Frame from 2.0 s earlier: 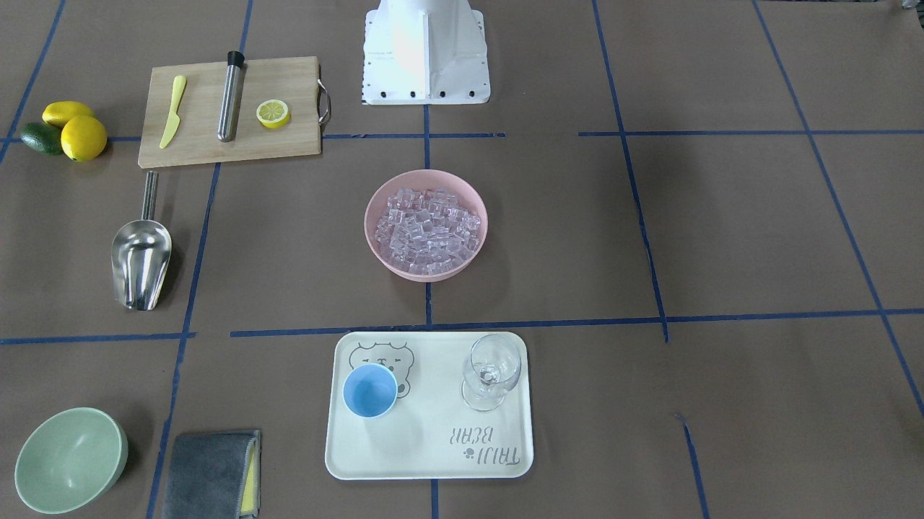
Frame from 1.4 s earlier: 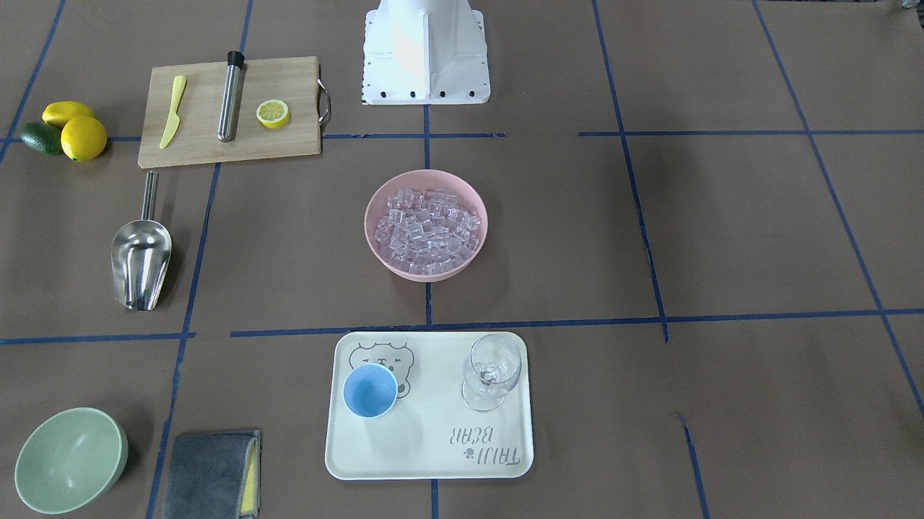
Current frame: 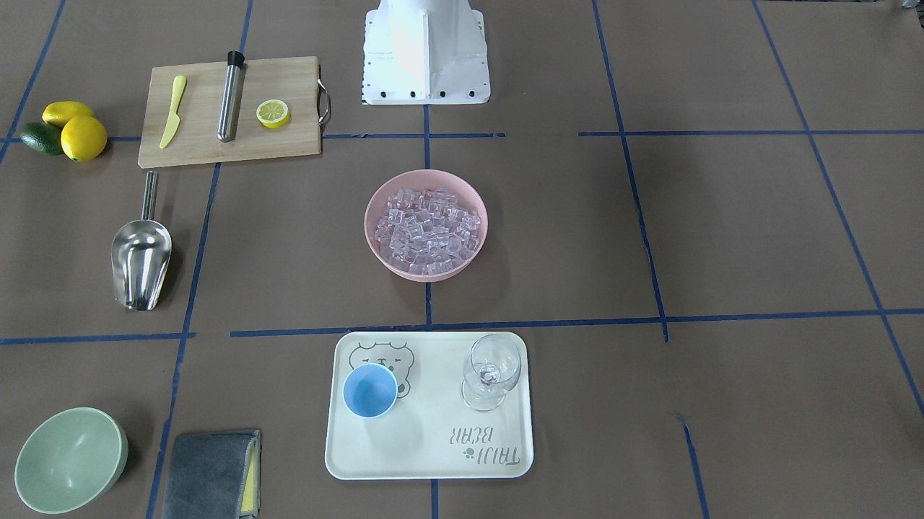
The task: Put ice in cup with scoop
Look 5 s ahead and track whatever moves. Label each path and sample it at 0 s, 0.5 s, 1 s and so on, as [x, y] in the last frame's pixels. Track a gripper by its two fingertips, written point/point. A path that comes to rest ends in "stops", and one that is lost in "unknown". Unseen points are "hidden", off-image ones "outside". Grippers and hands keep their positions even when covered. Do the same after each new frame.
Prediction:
metal scoop: [143, 252] [143, 252] [143, 252] [143, 252] [143, 252] [143, 252] [143, 252] [146, 249] [152, 243] [158, 236] [189, 214]
robot's left gripper: outside [882, 219]/[830, 180] [674, 228]/[657, 180] [542, 236]/[535, 193] [515, 243]/[510, 202] [503, 255]/[497, 214] stops
robot's right gripper: outside outside outside [68, 157]/[9, 174] [109, 149]/[56, 163] [153, 148]/[102, 155] [173, 175]/[121, 178] [181, 196]/[131, 198] [180, 203]/[140, 204] [171, 197]/[159, 198] [188, 162]/[177, 165]

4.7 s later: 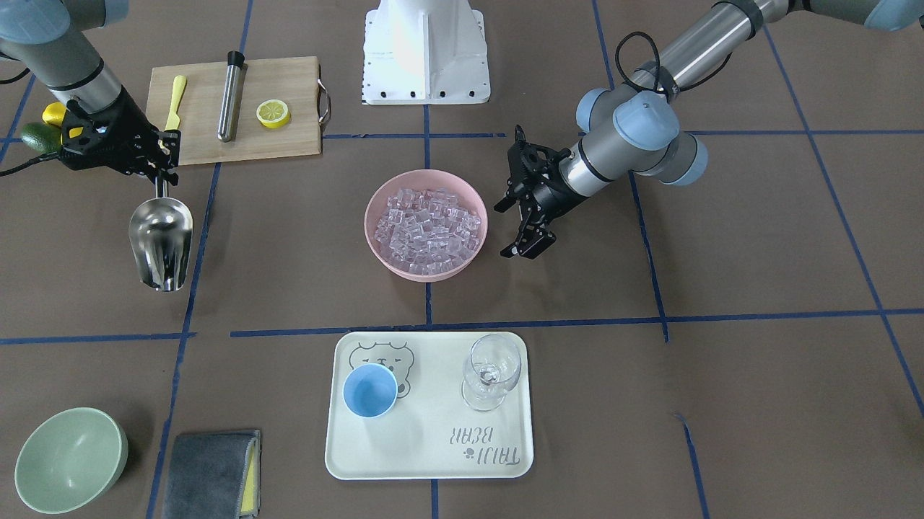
metal scoop: [160, 234] [211, 200] [258, 175] [297, 173] [337, 171] [354, 173] [362, 177] [368, 181] [374, 184] [379, 189] [385, 198]
robot's right gripper: [176, 183]/[164, 185] [204, 144]/[193, 149] [248, 135]/[237, 142] [292, 129]/[281, 137] [297, 123]/[286, 131] [301, 124]/[291, 132] [313, 130]/[306, 138] [311, 131]/[305, 141] [324, 131]/[319, 141] [327, 155]/[322, 165] [323, 170]/[316, 179]

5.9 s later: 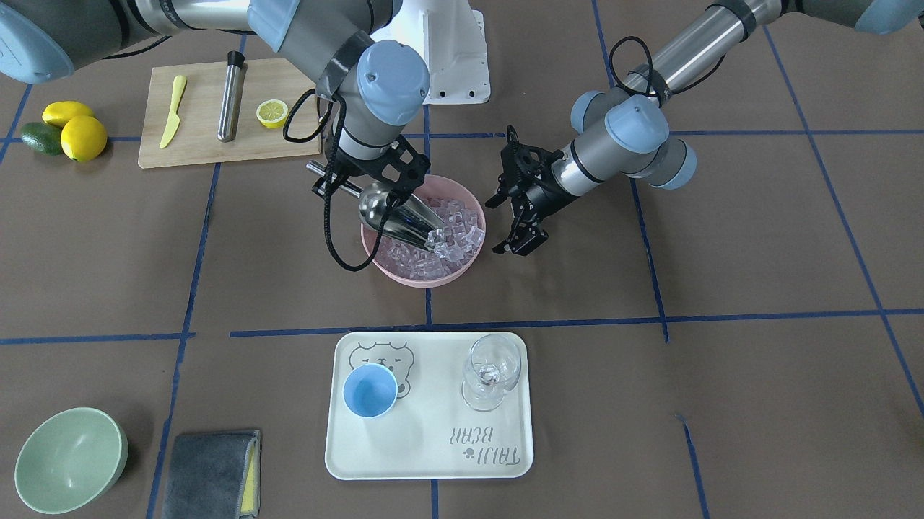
metal scoop: [394, 213] [398, 211] [402, 208] [409, 205] [415, 203] [395, 217] [364, 238] [339, 264] [351, 316] [330, 326] [314, 333]
clear ice cubes: [437, 239] [439, 236] [442, 233] [446, 232] [451, 231] [425, 246] [387, 268] [356, 293] [362, 339] [344, 347] [333, 356]
robot's right gripper: [335, 179]/[328, 188] [344, 178]/[337, 187] [348, 175]/[340, 184] [360, 178]/[353, 186] [371, 169]/[363, 176] [375, 162]/[366, 170] [340, 167]/[330, 174] [316, 206]/[303, 211] [314, 244]/[302, 251] [280, 250]/[267, 258] [260, 257]/[247, 266]

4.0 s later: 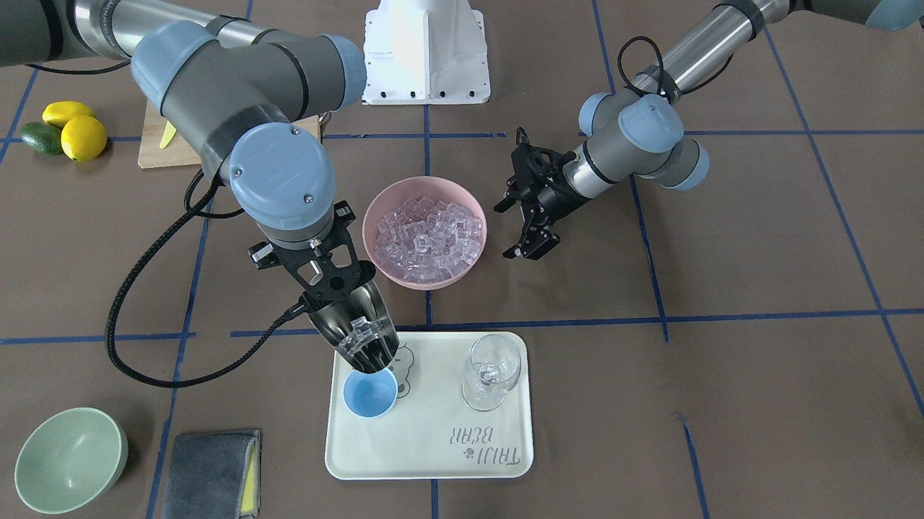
metal scoop: [351, 316] [330, 326] [314, 333] [309, 331] [302, 326] [292, 318] [230, 283] [181, 255] [158, 244] stops
clear ice cubes: [362, 339] [344, 347] [333, 356] [343, 364] [357, 375] [376, 389] stops
robot's left gripper: [506, 258]/[496, 216] [508, 259]/[498, 217] [508, 259]/[498, 217] [508, 258]/[498, 217] [508, 258]/[498, 216] [515, 263]/[504, 221] [530, 256]/[518, 214] [542, 249]/[528, 206] [572, 241]/[560, 195] stops
robot's right gripper: [314, 244]/[302, 251] [280, 250]/[267, 258] [260, 257]/[247, 266] [254, 260]/[242, 270] [247, 264]/[235, 275] [238, 256]/[226, 266] [199, 210]/[184, 216] [186, 199]/[171, 200] [170, 188]/[157, 188] [178, 183]/[166, 183] [184, 188]/[171, 188]

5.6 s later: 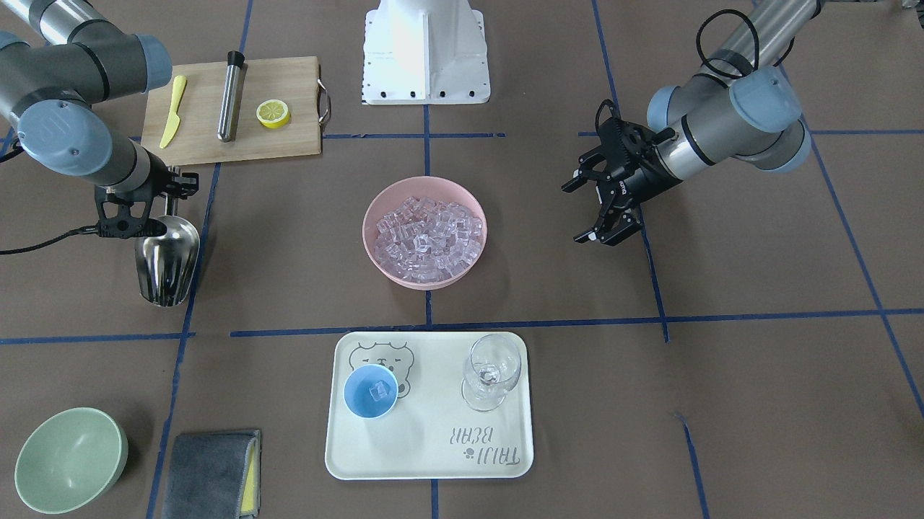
robot's left gripper: [577, 241]/[565, 195] [576, 240]/[564, 194] [575, 240]/[563, 193] [575, 240]/[562, 194] [575, 241]/[563, 194] [586, 247]/[571, 200] [677, 279]/[646, 234] [821, 256]/[776, 222] outside/[887, 222] outside outside
robot's right gripper: [185, 195]/[172, 195] [186, 190]/[175, 190] [186, 190]/[175, 189] [184, 192]/[172, 191] [186, 193]/[169, 191] [195, 193]/[144, 190] [139, 205]/[83, 202] [26, 232]/outside outside outside outside

